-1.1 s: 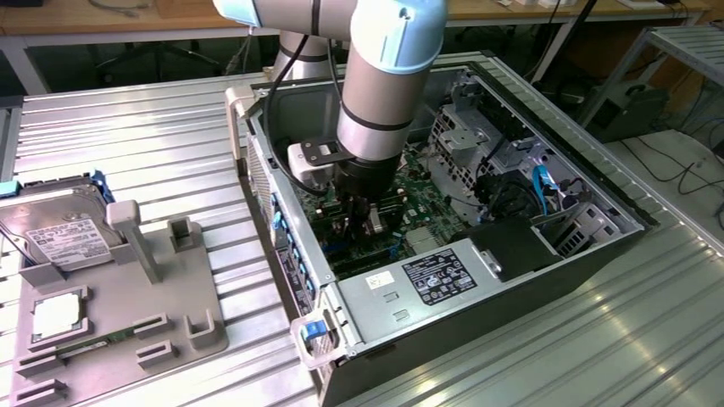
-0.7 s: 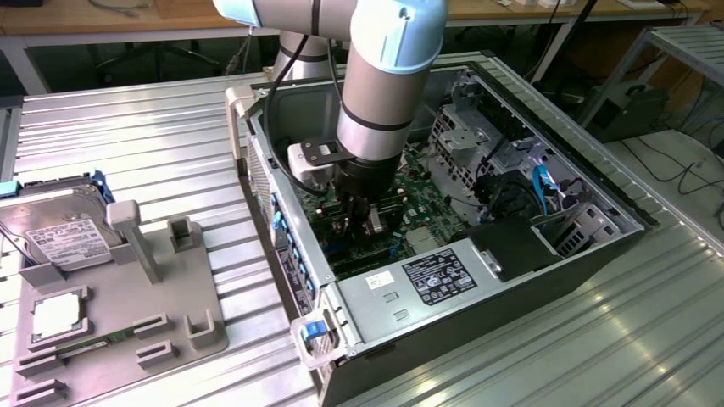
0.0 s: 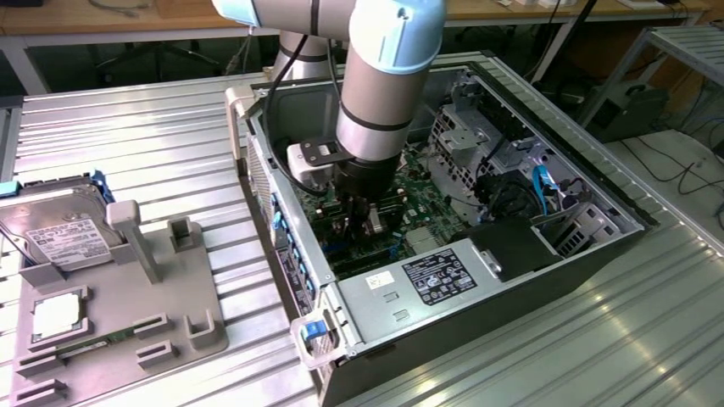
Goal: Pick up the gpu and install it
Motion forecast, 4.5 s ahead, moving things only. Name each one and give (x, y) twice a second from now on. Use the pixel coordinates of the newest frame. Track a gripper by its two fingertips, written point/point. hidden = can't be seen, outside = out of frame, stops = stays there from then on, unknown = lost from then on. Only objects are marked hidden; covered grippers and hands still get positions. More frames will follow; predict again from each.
small dark graphics card: (364, 251) (364, 251) (364, 251) (364, 251) (364, 251) (364, 251) (367, 244) (369, 235) (371, 225) (373, 220)
gripper: (346, 230)/(351, 241) (345, 231)/(350, 242) (345, 233)/(350, 245) (345, 233)/(350, 245) (344, 233)/(350, 245) (344, 230)/(351, 246) (346, 222)/(353, 238) (348, 212)/(355, 228) (350, 202)/(358, 218) (351, 201)/(357, 213)

